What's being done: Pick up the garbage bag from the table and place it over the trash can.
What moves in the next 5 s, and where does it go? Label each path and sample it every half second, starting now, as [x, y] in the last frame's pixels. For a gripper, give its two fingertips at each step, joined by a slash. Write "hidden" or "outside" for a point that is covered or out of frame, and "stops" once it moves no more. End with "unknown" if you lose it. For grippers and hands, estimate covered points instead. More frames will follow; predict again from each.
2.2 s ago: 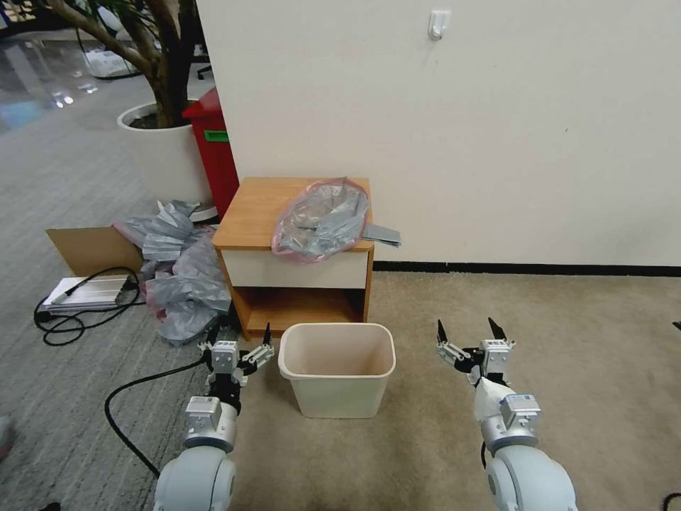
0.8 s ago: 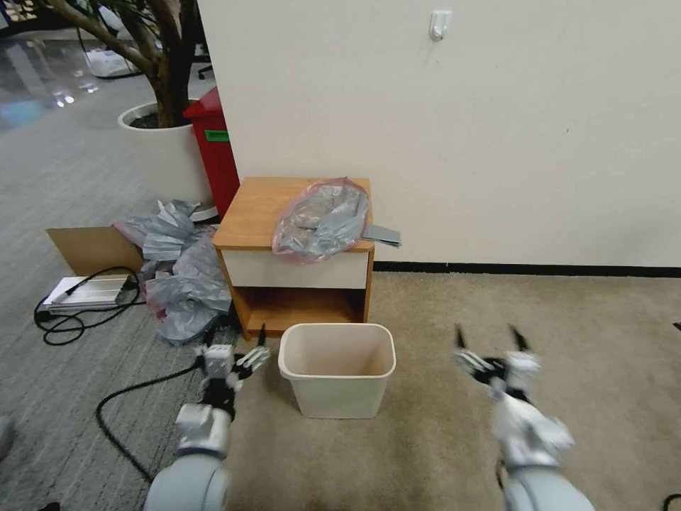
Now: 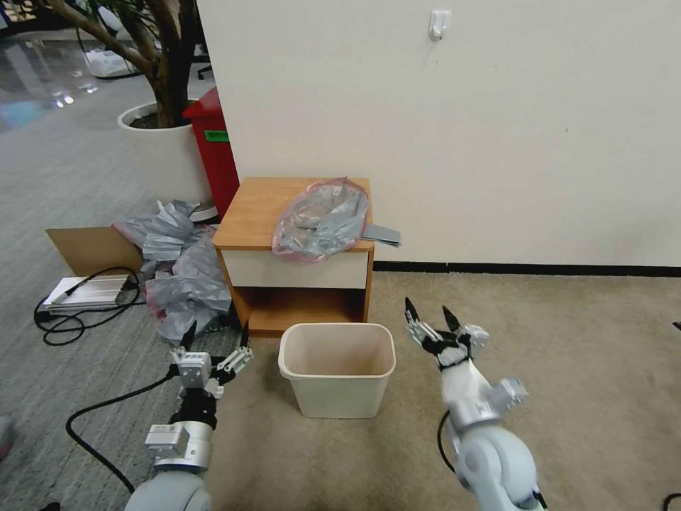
gray garbage bag: [325, 220] [325, 220] [325, 220] [324, 220] [323, 220] [323, 220] [313, 258] [301, 304] [290, 339] [286, 350] [287, 350]
robot's left gripper: [198, 322]/[248, 322] [177, 319]/[232, 316] [158, 328]/[216, 321] [158, 335]/[216, 327] [156, 336]/[214, 328] [154, 336]/[213, 328] [152, 335]/[211, 326] [149, 330]/[208, 321] [156, 330]/[214, 321] [162, 329]/[220, 320] [169, 328]/[226, 320]
robot's right gripper: [444, 309]/[408, 301] [402, 274]/[383, 252] [389, 256]/[375, 231] [387, 241]/[376, 217] [385, 230]/[379, 216] [382, 225]/[382, 225] [376, 236]/[376, 236] [363, 278]/[363, 278] [348, 331]/[348, 331] [354, 335]/[348, 332] [369, 343]/[344, 332]

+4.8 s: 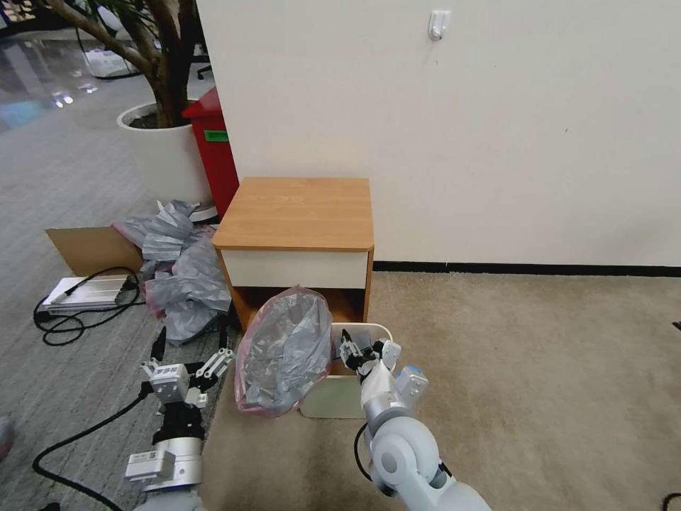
gray garbage bag: [286, 350] [288, 350] [288, 350] [288, 350] [289, 350] [302, 352] stops
robot's left gripper: [166, 328]/[223, 320] [184, 324]/[240, 321] [228, 308]/[278, 317] [241, 324]/[284, 329] [238, 324]/[280, 336] [260, 333]/[299, 349] [255, 318]/[297, 332] [267, 333]/[307, 342] [268, 337]/[306, 343] [268, 338]/[307, 338] [258, 344]/[298, 342]
robot's right gripper: [361, 340]/[345, 332] [380, 343]/[344, 329] [398, 320]/[360, 306] [414, 331]/[376, 315] [422, 336]/[384, 320] [426, 336]/[387, 319] [425, 339]/[386, 322] [430, 343]/[391, 327] [434, 349]/[396, 332] stops

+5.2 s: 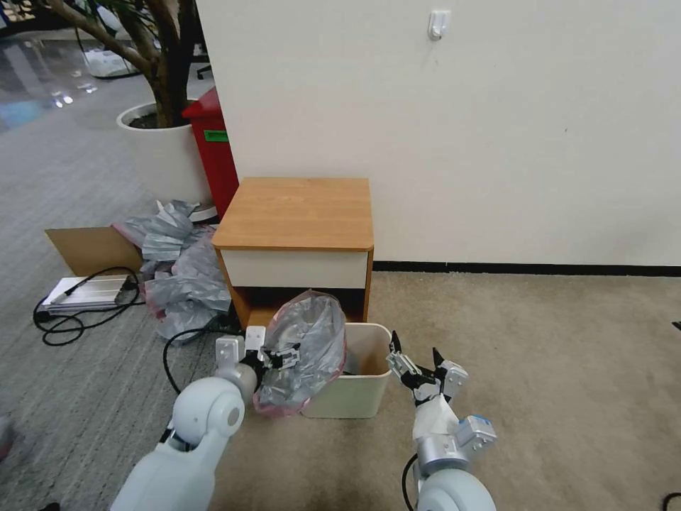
gray garbage bag: [303, 352] [315, 343] [315, 346] [308, 360] [302, 353] [300, 351] [300, 354] [298, 354] [295, 353] [293, 353] [304, 346]
beige trash can: [336, 368] [338, 368] [342, 370] [339, 375] [332, 359] [334, 354] [334, 357] [331, 356] [327, 352] [322, 352] [322, 360]
robot's left gripper: [261, 343]/[300, 343] [279, 345]/[306, 347] [295, 352]/[301, 353] [290, 358]/[293, 358] [277, 327]/[278, 327] [280, 325]/[281, 325] [278, 328]/[280, 328] [273, 326]/[274, 326] stops
robot's right gripper: [433, 350]/[395, 333] [438, 350]/[398, 333] [437, 349]/[397, 332] [432, 344]/[393, 328] [367, 329]/[324, 343] [353, 340]/[313, 345] [346, 332]/[312, 334] [332, 331]/[315, 334] [322, 333]/[322, 333] [332, 330]/[332, 330] [366, 302]/[366, 302]

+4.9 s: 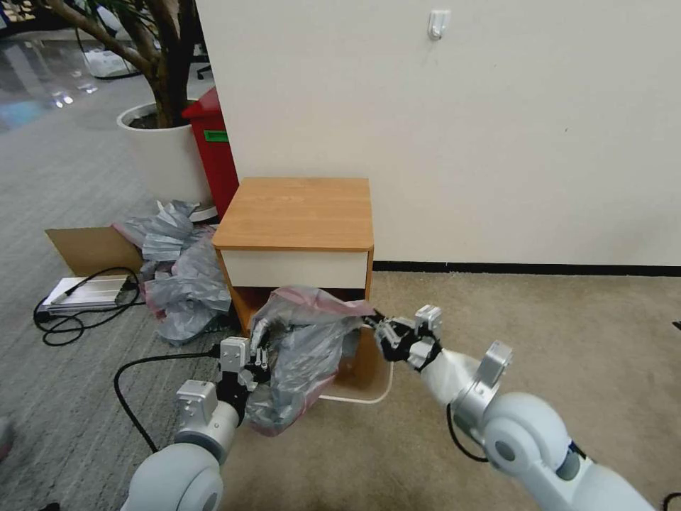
gray garbage bag: [301, 350] [314, 340] [326, 332] [314, 329] [311, 324] [314, 324] [318, 327] [321, 329] [324, 330] [325, 328] [319, 321]
beige trash can: [322, 359] [323, 349] [323, 333] [313, 324] [310, 320] [314, 320] [316, 323] [319, 324] [322, 326] [323, 325] [315, 319]
robot's left gripper: [268, 329]/[270, 329] [261, 311]/[263, 312] [264, 304]/[266, 304] [255, 310]/[256, 309] [252, 304]/[254, 304] [256, 305]/[257, 305] [258, 306]/[259, 306] [260, 305]/[262, 305] [262, 307]/[264, 306] [266, 311]/[267, 311] [254, 309]/[256, 309]
robot's right gripper: [360, 305]/[360, 305] [397, 309]/[397, 309] [415, 323]/[415, 323] [433, 309]/[431, 309] [381, 339]/[359, 338] [367, 350]/[343, 350] [373, 347]/[349, 347] [372, 348]/[344, 344] [361, 336]/[336, 333] [348, 331]/[342, 331] [351, 332]/[351, 332]

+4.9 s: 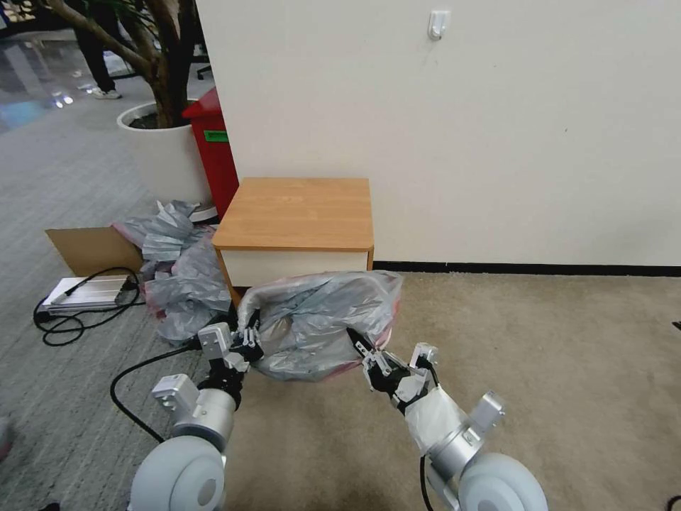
beige trash can: [317, 320] [309, 314] [307, 315] [308, 314] [312, 306] [312, 307] [321, 313] [326, 316] stops
robot's left gripper: [256, 309]/[258, 309] [248, 308]/[250, 307] [250, 313]/[252, 312] [250, 314]/[251, 313] [256, 313]/[257, 313] [251, 313]/[252, 312] [256, 322]/[257, 322] [263, 319]/[264, 318] [262, 319]/[263, 318] [267, 321]/[268, 321] [268, 322]/[269, 322]
robot's right gripper: [350, 332]/[350, 332] [355, 337]/[355, 337] [362, 338]/[362, 338] [352, 340]/[352, 340] [368, 342]/[368, 342] [385, 355]/[375, 362] [424, 295]/[395, 305] [421, 302]/[404, 298] [405, 305]/[388, 309] [395, 305]/[377, 311] [386, 304]/[377, 307]

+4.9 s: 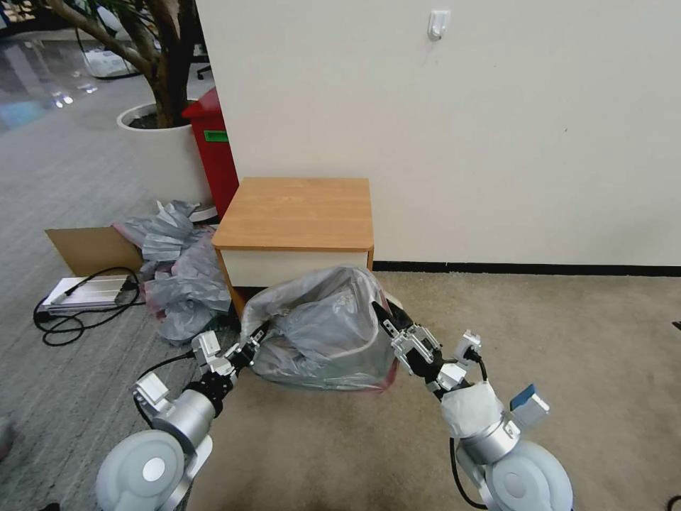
gray garbage bag: [323, 329] [325, 330] [331, 328] [338, 327] [341, 333] [346, 337] [338, 325] [325, 323] [317, 339] [316, 351] [315, 359]
beige trash can: [326, 316] [329, 317] [332, 321] [335, 326] [341, 333] [346, 337] [337, 324] [323, 322] [317, 339] [316, 352] [315, 360]
robot's left gripper: [268, 322]/[269, 322] [268, 322]/[269, 321] [277, 326]/[278, 326] [283, 325]/[284, 324] [287, 321]/[289, 320] [292, 320]/[294, 318] [287, 318]/[289, 316] [267, 318]/[268, 318] [263, 331]/[264, 331] [258, 324]/[260, 325] [264, 331]/[266, 332]
robot's right gripper: [387, 304]/[376, 308] [381, 306]/[381, 306] [387, 295]/[387, 295] [399, 294]/[399, 294] [406, 309]/[406, 309] [417, 315]/[417, 315] [433, 316]/[426, 317] [452, 309]/[418, 319] [458, 266]/[409, 280] [355, 308]/[343, 325] [326, 365]/[326, 366]

